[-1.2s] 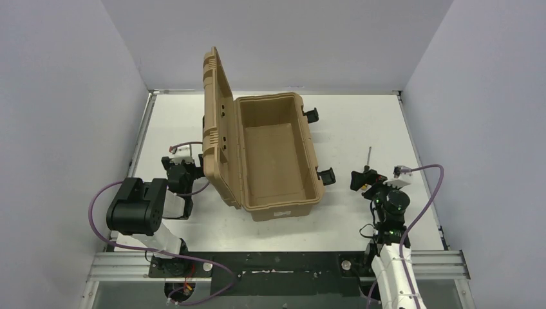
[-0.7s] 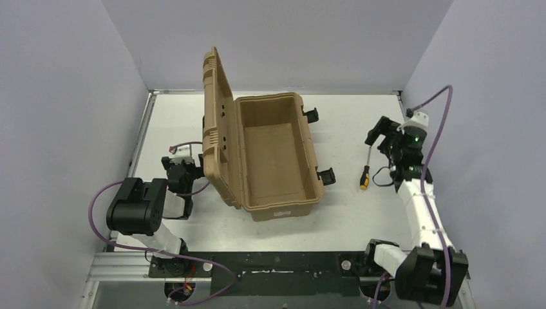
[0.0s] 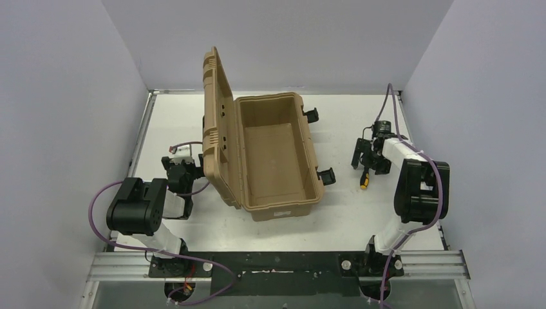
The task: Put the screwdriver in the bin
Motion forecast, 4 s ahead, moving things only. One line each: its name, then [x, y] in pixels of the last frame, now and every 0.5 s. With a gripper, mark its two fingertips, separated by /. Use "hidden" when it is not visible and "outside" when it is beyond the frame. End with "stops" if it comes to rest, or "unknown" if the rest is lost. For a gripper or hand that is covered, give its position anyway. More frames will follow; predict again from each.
screwdriver with black and yellow handle: [366, 169] [367, 150] [342, 113] [282, 128] [277, 159] stops
right gripper: [355, 166]/[380, 172] [364, 152]/[371, 153] [339, 117]/[346, 118] [280, 135]/[287, 134] [275, 164]/[282, 162] [270, 163]/[283, 162] [274, 145]/[293, 137] [310, 115]/[312, 86] [349, 153]/[365, 136]

